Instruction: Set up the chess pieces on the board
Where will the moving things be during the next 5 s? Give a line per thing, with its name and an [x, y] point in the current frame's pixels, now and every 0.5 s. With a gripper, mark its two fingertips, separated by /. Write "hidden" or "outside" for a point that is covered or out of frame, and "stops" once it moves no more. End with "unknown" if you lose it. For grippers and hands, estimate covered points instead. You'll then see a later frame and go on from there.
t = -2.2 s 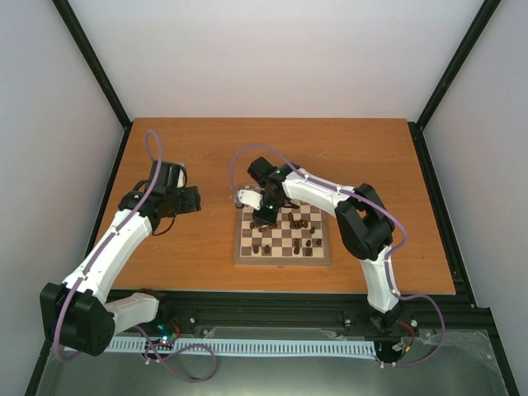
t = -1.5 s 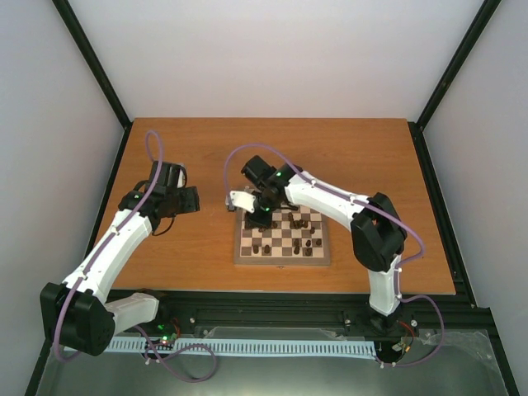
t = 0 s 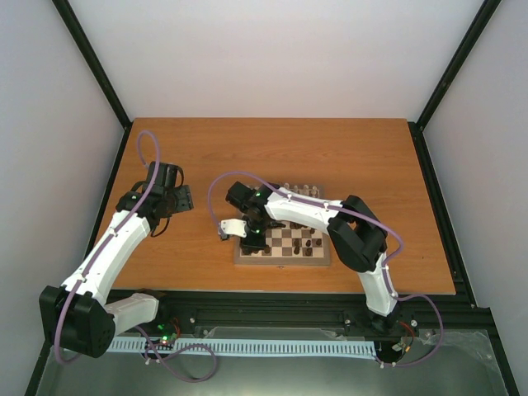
dark pawn: hidden hidden hidden [250, 227] [247, 235] [246, 238] stops
robot's left gripper: [164, 201]/[186, 196] [166, 201]/[188, 197] [169, 202]/[191, 198] [170, 202]/[192, 198] [171, 202]/[193, 198] [172, 202]/[194, 199] stops
robot's right gripper: [246, 254]/[246, 247] [251, 231]/[253, 222] [250, 230]/[253, 220] [250, 229]/[250, 226] [247, 238]/[247, 236] [247, 240]/[248, 238] [246, 244]/[246, 238] [249, 238]/[250, 229] [268, 216]/[271, 208] [271, 222]/[274, 214] [272, 226]/[275, 217]

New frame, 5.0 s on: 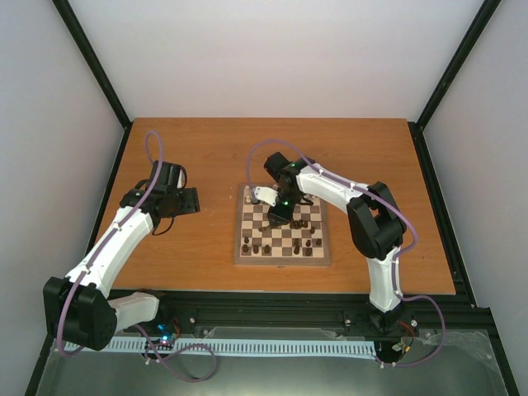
dark pawn: [274, 224] [275, 223] [274, 223] hidden hidden hidden [274, 222] [270, 218] [270, 214] [279, 215] [264, 226]
robot's left gripper: [175, 204]/[197, 200] [176, 204]/[197, 200] [193, 201]/[211, 198] [195, 201]/[213, 198] [197, 203]/[214, 200] [199, 204]/[215, 201] [206, 203]/[221, 200] [230, 209]/[241, 203] [247, 219]/[258, 221] [239, 205]/[253, 209] [209, 181]/[230, 183]
robot's right gripper: [272, 226]/[275, 217] [275, 225]/[276, 223] [274, 226]/[276, 217] [267, 230]/[269, 220] [273, 233]/[275, 225] [274, 231]/[276, 223] [274, 226]/[274, 224] [272, 219]/[273, 217] [269, 214]/[270, 212] [281, 218]/[282, 216] [262, 227]/[263, 225]

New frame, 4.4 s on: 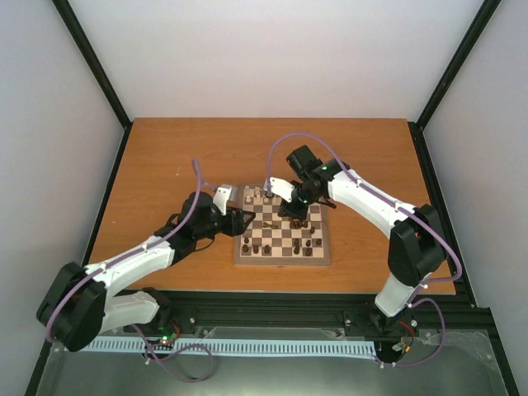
dark pawn: [281, 214] [266, 224] [258, 233] [256, 239] stops
robot's left gripper: [243, 211]/[256, 215] [217, 182]/[237, 184] [172, 177]/[196, 175] [172, 180]/[197, 178] [174, 180]/[198, 178] [204, 189]/[222, 192] [250, 209]/[259, 217] [269, 221]/[273, 231] [268, 223]/[271, 231] [263, 224]/[266, 231] [263, 223]/[266, 228]
robot's right gripper: [280, 215]/[281, 212] [266, 227]/[266, 224] [257, 237]/[257, 235] [256, 240]/[256, 237] [256, 242]/[257, 236] [269, 224]/[271, 213] [311, 209]/[316, 199] [310, 208]/[315, 199] [310, 210]/[315, 201] [309, 211]/[314, 202] [314, 208]/[319, 199]

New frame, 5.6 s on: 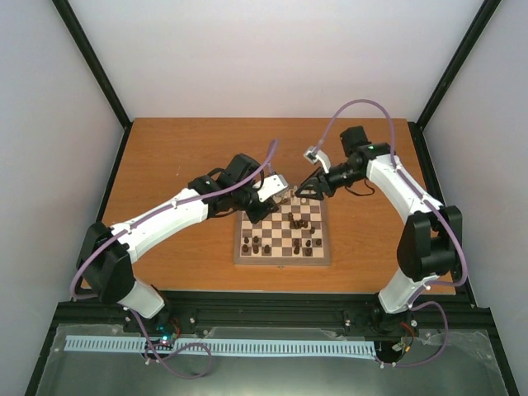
dark queen: [282, 202] [280, 203] [280, 212] [280, 223] [278, 236] [276, 248] stops
robot's left gripper: [275, 205]/[278, 210] [276, 205]/[279, 209] [275, 204]/[278, 209] [230, 166]/[256, 183] [186, 155]/[218, 160] [184, 155]/[216, 159] [185, 156]/[217, 160] [185, 156]/[217, 160] [191, 159]/[221, 164] stops
robot's right gripper: [296, 195]/[301, 188] [282, 201]/[285, 197] [282, 200]/[283, 199] [288, 204]/[289, 202] [279, 234]/[280, 231] [277, 246]/[278, 243] [277, 248]/[277, 245] [277, 252]/[278, 243] [285, 238]/[289, 225] [288, 226]/[294, 216] [287, 232]/[292, 223]

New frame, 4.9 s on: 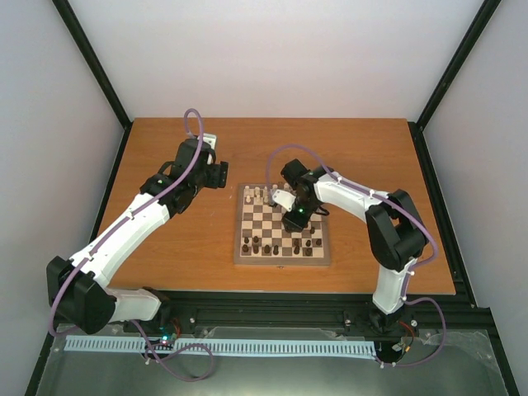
dark king: hidden [285, 229] [283, 227] [271, 220] [259, 225] [254, 231] [253, 231] [255, 229] [257, 227] [261, 223] [276, 206]
robot's left gripper: [194, 160]/[224, 166] [196, 161]/[225, 167] [197, 162]/[226, 168] [198, 162]/[227, 168] [199, 163]/[228, 169] [199, 163]/[228, 169] [199, 163]/[228, 169] [199, 163]/[228, 169] [199, 163]/[228, 169] [199, 163]/[228, 169] [225, 170]/[245, 173]
robot's right gripper: [288, 231]/[294, 221] [284, 234]/[290, 226] [282, 231]/[288, 221] [280, 226]/[284, 219] [279, 230]/[284, 220] [258, 224]/[263, 214] [254, 237]/[258, 227] [257, 235]/[261, 226] [260, 232]/[262, 226] [265, 229]/[266, 225] [285, 196]/[287, 193]

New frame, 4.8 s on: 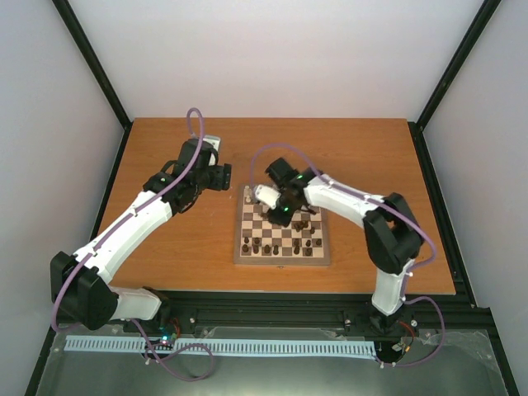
dark king: [267, 217] [285, 195] [285, 196] [286, 197] [286, 197] [282, 213] hidden hidden hidden hidden [287, 248]
robot's left gripper: [202, 164]/[229, 170] [253, 174]/[265, 174] [273, 187]/[281, 186] [282, 193]/[288, 193] [284, 194]/[287, 194] [280, 206]/[284, 209] [282, 237]/[285, 241] [284, 242]/[287, 246] [286, 244]/[289, 249] [288, 243]/[291, 247] [287, 240]/[293, 249]
robot's right gripper: [271, 221]/[273, 218] [289, 201]/[291, 198] [288, 203]/[290, 200] [289, 203]/[290, 200] [288, 205]/[291, 199] [308, 195]/[318, 185] [312, 203]/[322, 193] stops

